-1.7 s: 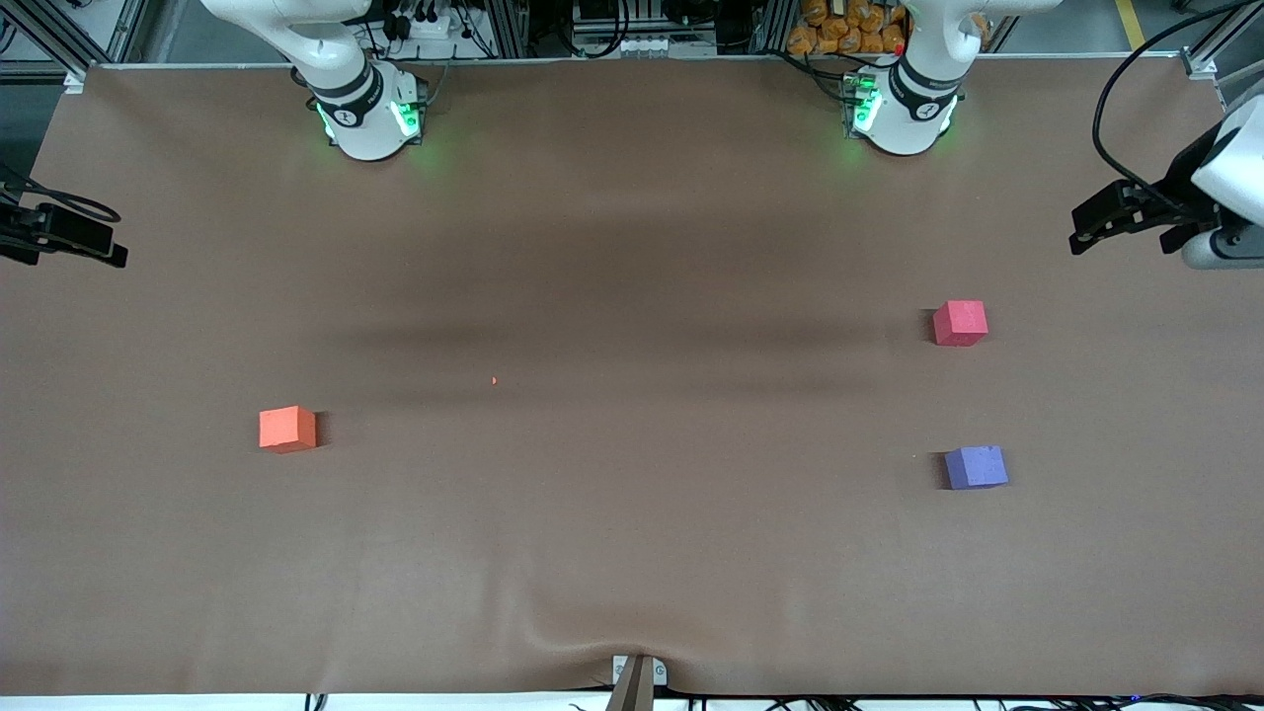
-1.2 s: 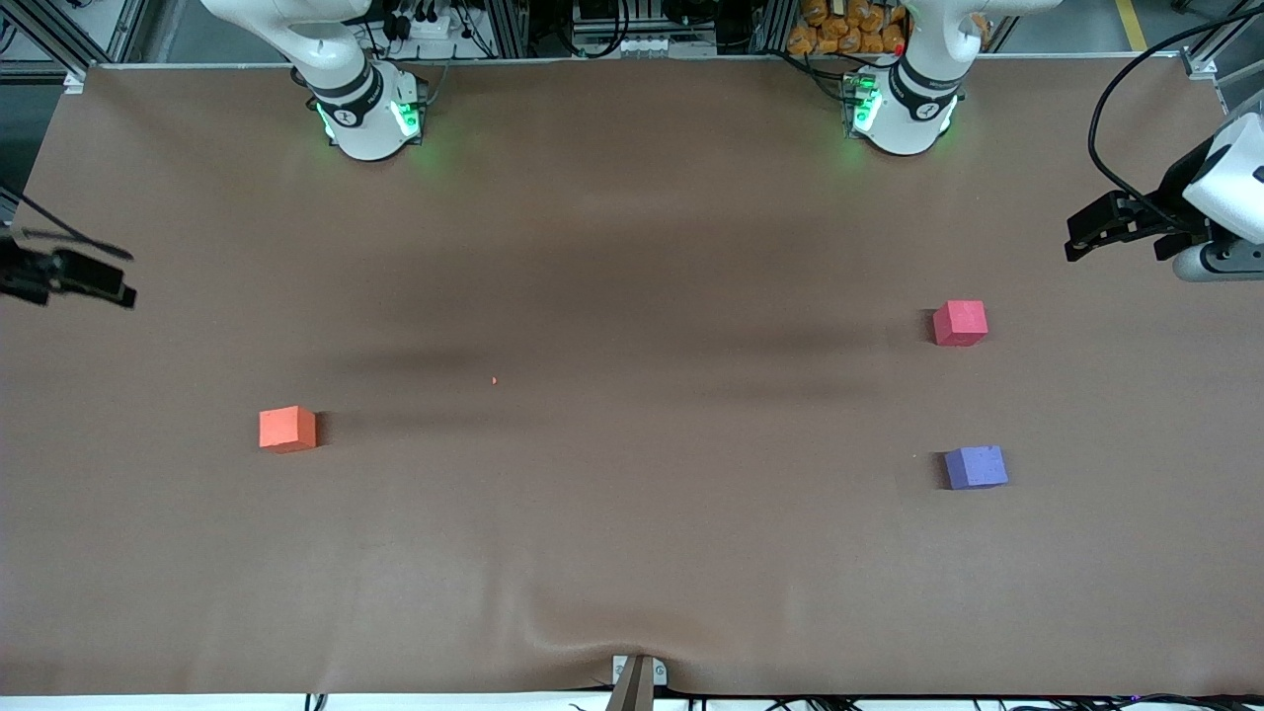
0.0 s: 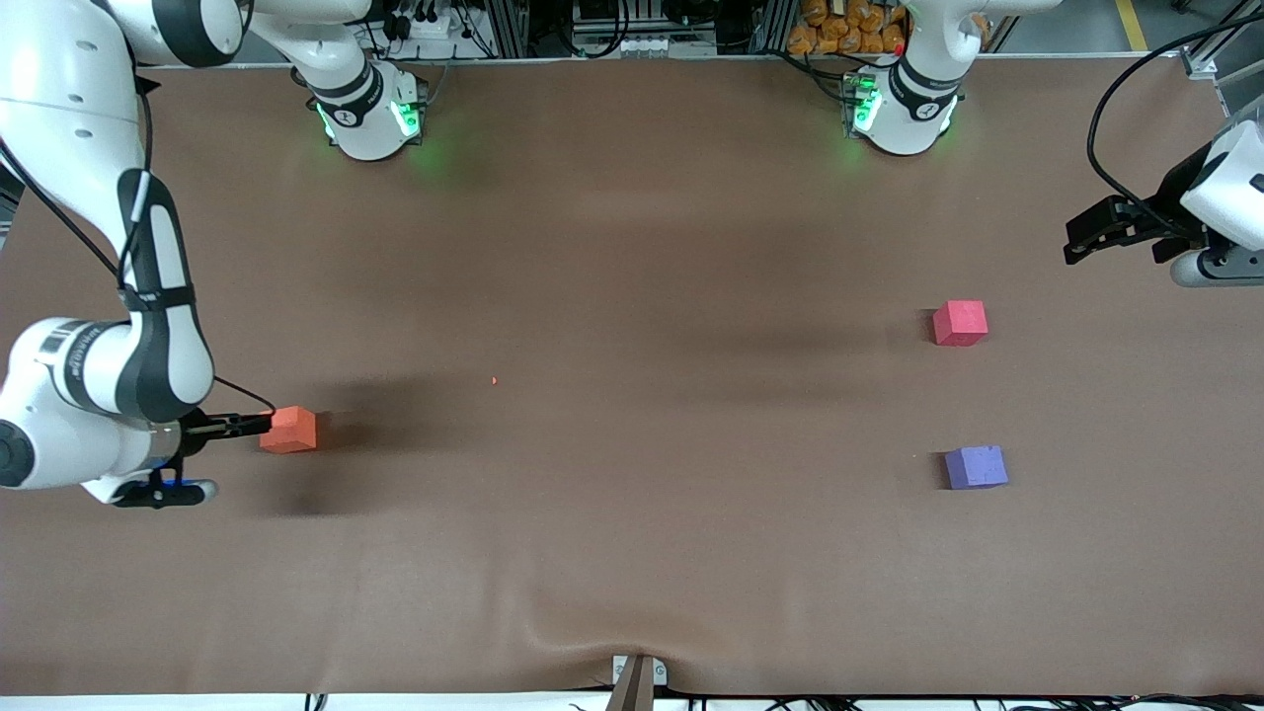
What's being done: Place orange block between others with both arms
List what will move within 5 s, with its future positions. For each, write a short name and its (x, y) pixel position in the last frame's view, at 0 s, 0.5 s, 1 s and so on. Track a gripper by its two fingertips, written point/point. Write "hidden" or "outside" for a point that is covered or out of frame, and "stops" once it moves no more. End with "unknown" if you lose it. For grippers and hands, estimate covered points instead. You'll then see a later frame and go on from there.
orange block: (288, 429) (288, 429) (288, 429) (287, 431) (311, 448) (456, 425) (593, 378) (635, 361) (643, 357) stops
robot's left gripper: (1070, 258)/(1151, 255) (1069, 260)/(1150, 257) (1064, 264)/(1145, 262) (1064, 268)/(1145, 266) (1065, 268)/(1146, 266) (1069, 268)/(1149, 266) (1069, 268)/(1149, 266) (1059, 271)/(1135, 268) (1022, 292)/(1096, 292) (940, 306)/(1013, 315) (789, 312)/(857, 325)
robot's right gripper: (211, 423)/(265, 421) (243, 428)/(293, 420) (258, 435)/(307, 425) (267, 433)/(303, 426) (274, 459)/(304, 449) (443, 427)/(474, 423) (592, 370)/(623, 369) (625, 348)/(655, 348) (615, 351)/(665, 352) (513, 375)/(570, 381) (320, 331)/(382, 343)

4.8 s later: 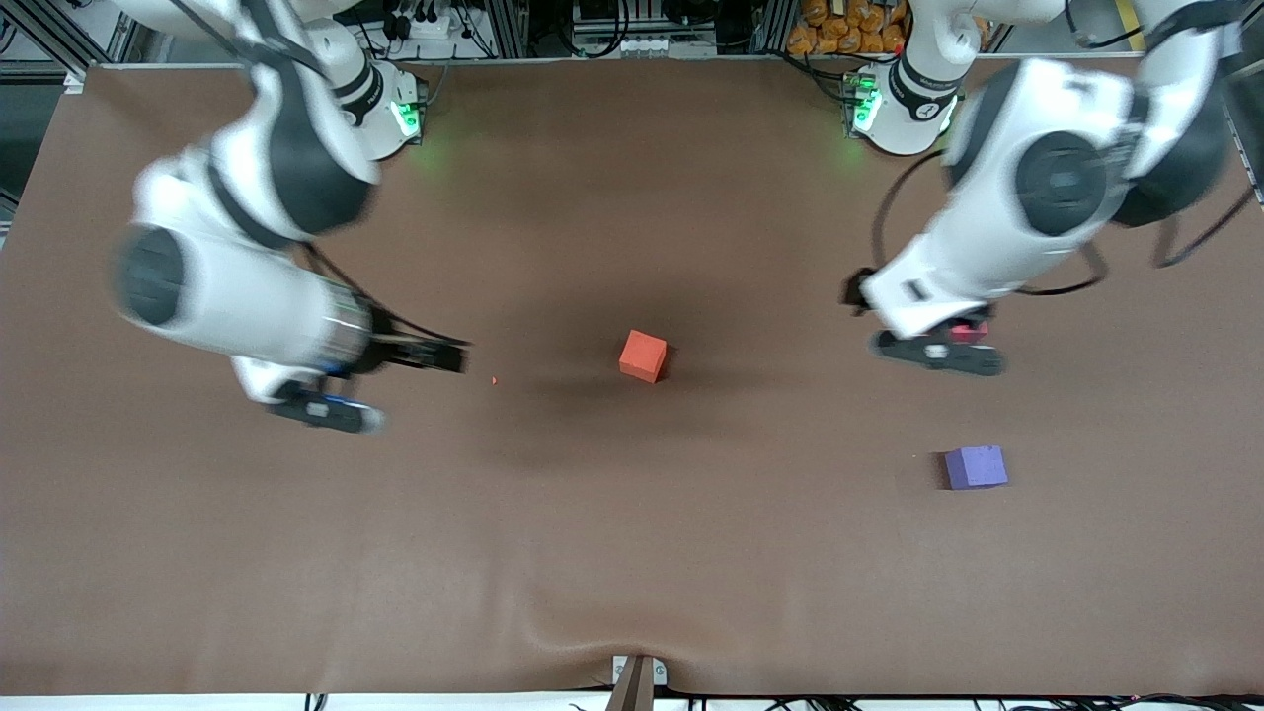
orange block: (644, 355) (644, 355) (644, 355) (644, 355) (644, 355) (645, 355) (646, 354) hidden (978, 376) (994, 386) (982, 389)
robot's left gripper: (860, 310)/(931, 323) (684, 334)/(747, 347) (610, 353)/(664, 362) (611, 355)/(662, 364) (607, 349)/(658, 358) (612, 350)/(659, 357) (652, 343)/(685, 346) (827, 363)/(865, 360) (968, 380)/(1002, 375) (981, 389)/(1012, 384) (967, 396)/(998, 393)
robot's right gripper: (402, 353)/(462, 364) (210, 292)/(283, 299) (96, 275)/(175, 274) outside/(72, 268) outside/(80, 266) (28, 261)/(110, 260) (45, 255)/(126, 255) stops

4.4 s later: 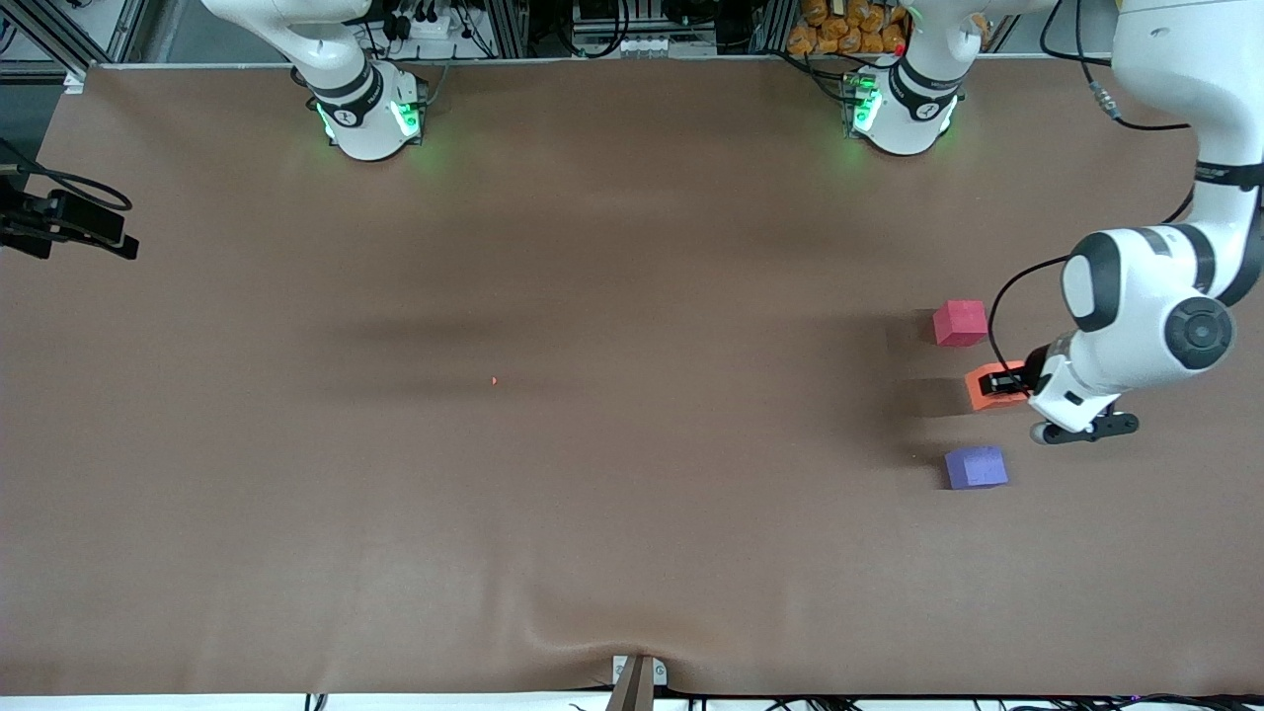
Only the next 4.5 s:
orange block: (995, 385) (983, 389) (971, 393) stops
robot's left gripper: (985, 389)/(1016, 384) (968, 396)/(998, 393) (955, 396)/(986, 395) (954, 397)/(984, 396) (957, 399)/(988, 399) (966, 412)/(1021, 412) (1051, 404)/(1118, 403) (1119, 349)/(1199, 347) (1135, 292)/(1217, 285) (1115, 263)/(1197, 258)

